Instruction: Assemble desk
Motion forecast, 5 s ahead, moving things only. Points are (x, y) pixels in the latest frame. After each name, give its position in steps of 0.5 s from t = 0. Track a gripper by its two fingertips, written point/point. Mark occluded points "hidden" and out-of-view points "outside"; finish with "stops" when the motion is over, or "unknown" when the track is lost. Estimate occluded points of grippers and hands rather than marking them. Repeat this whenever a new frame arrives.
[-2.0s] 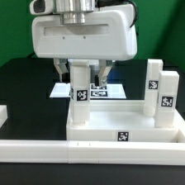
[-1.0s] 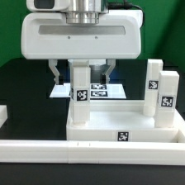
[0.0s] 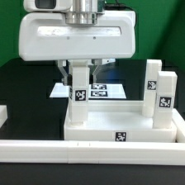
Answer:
gripper: (71, 85)/(87, 84) (71, 84)/(87, 84) (72, 84)/(86, 86) (75, 84)/(85, 86) (76, 83)/(84, 86) (69, 82)/(93, 88) (65, 83)/(98, 86) (62, 84)/(99, 85) (63, 85)/(99, 84) (73, 85)/(88, 84) (73, 85)/(88, 85)

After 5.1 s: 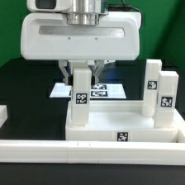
gripper: (73, 85)/(88, 85) (73, 85)/(88, 86) (73, 84)/(86, 86) (79, 83)/(87, 87) (79, 83)/(90, 88) (72, 83)/(98, 88) (67, 85)/(100, 87) (63, 85)/(99, 84) (62, 85)/(95, 82) (71, 84)/(86, 83) (71, 84)/(87, 84)

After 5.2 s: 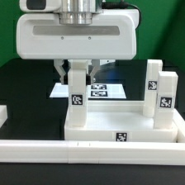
gripper: (69, 84)/(85, 84) (70, 84)/(84, 85) (76, 83)/(85, 86) (79, 82)/(86, 87) (71, 82)/(94, 87) (67, 82)/(101, 84) (65, 83)/(102, 83) (64, 84)/(98, 82) (73, 84)/(89, 82) (73, 83)/(89, 83) (72, 83)/(87, 84)

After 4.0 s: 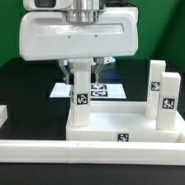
gripper: (73, 84)/(89, 82) (73, 83)/(89, 83) (72, 83)/(87, 84) (73, 82)/(85, 85) (76, 82)/(83, 85) (73, 80)/(94, 87) (66, 82)/(99, 85) (64, 83)/(101, 83) (64, 84)/(99, 82) (70, 84)/(90, 83) (72, 83)/(89, 83)

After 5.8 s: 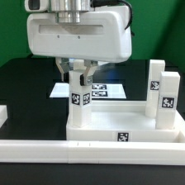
white desk leg: (81, 99) (80, 99) (80, 99) (80, 99) (80, 99) (80, 99) (79, 99) (79, 99) (77, 99) (67, 98) (67, 98)
white desk top with attached legs: (121, 122) (121, 122) (121, 122) (121, 122) (121, 122) (120, 122) (119, 122) (119, 122) (119, 123) (113, 125) (113, 125)
gripper: (70, 83)/(83, 85) (73, 82)/(80, 85) (72, 80)/(87, 87) (69, 81)/(99, 86) (66, 83)/(102, 85) (62, 85)/(98, 84) (67, 85)/(90, 83) (71, 85)/(87, 84) (69, 84)/(84, 85) (61, 82)/(74, 84) (54, 81)/(80, 86)

